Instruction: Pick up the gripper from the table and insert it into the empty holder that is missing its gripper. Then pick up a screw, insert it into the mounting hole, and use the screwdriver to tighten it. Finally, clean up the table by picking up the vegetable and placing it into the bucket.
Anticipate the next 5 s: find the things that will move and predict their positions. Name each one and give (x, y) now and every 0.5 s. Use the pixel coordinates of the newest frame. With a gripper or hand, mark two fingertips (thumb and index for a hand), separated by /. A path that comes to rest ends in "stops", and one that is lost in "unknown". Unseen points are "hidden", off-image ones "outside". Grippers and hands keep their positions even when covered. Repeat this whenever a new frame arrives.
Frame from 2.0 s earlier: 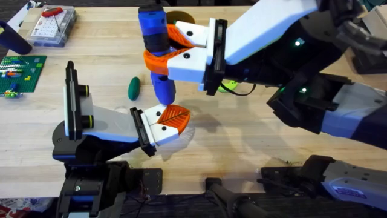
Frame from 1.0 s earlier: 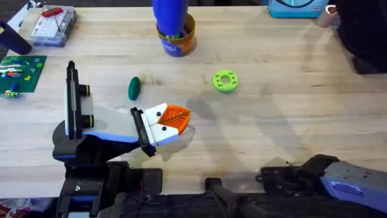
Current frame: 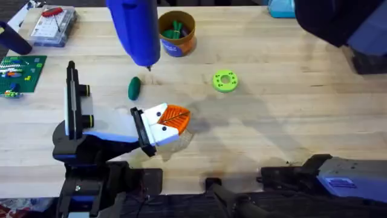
blue electric screwdriver: (134, 21) (131, 28) (129, 36) (130, 42) (134, 48) (133, 51) (132, 53) (133, 53) (135, 52) (135, 54) (135, 56)
right gripper: outside outside outside (107, 25)/(117, 2) (118, 43)/(125, 7) (118, 50)/(124, 15) (118, 58)/(122, 22) (120, 58)/(123, 22) (121, 58)/(124, 22) (123, 60)/(125, 25) (123, 63)/(125, 27)

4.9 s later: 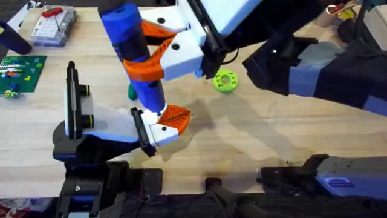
blue electric screwdriver: (135, 56) (133, 59) (133, 59) (134, 61) (134, 61) (134, 61) (129, 43) (165, 26) (241, 33) (274, 52) (280, 78)
right gripper: (123, 62)/(125, 27) (122, 66)/(123, 31) (122, 66)/(123, 31) (122, 67)/(124, 32) (122, 68)/(124, 33) (122, 68)/(124, 33) (104, 26)/(112, 8) outside (241, 33)/(254, 16) (256, 54)/(267, 41) (266, 81)/(273, 73)

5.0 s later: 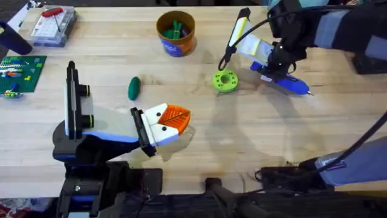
left gripper: (189, 110)/(190, 113) (189, 110)/(190, 114) (182, 97)/(198, 128) (158, 70)/(184, 93) (130, 64)/(161, 78) (102, 58)/(137, 63) (96, 63)/(131, 64) (104, 76)/(137, 75) (113, 89)/(142, 86) (113, 93)/(143, 90) (108, 90)/(141, 89)
right gripper: (266, 81)/(273, 73) (266, 84)/(274, 74) (259, 92)/(281, 67) (267, 65)/(291, 38) (287, 70)/(315, 51) (308, 75)/(338, 65) (315, 78)/(347, 71) (315, 78)/(347, 72) (315, 79)/(347, 72) (311, 78)/(344, 74) (305, 77)/(339, 76)

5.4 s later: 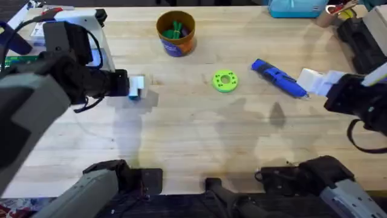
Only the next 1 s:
left gripper: (104, 88)/(140, 88) (102, 76)/(141, 76) (104, 72)/(139, 72)
right gripper: (301, 76)/(335, 78) (296, 69)/(336, 75) (292, 69)/(327, 73)
human hand: outside (261, 107)/(272, 98) (270, 86)/(284, 79)

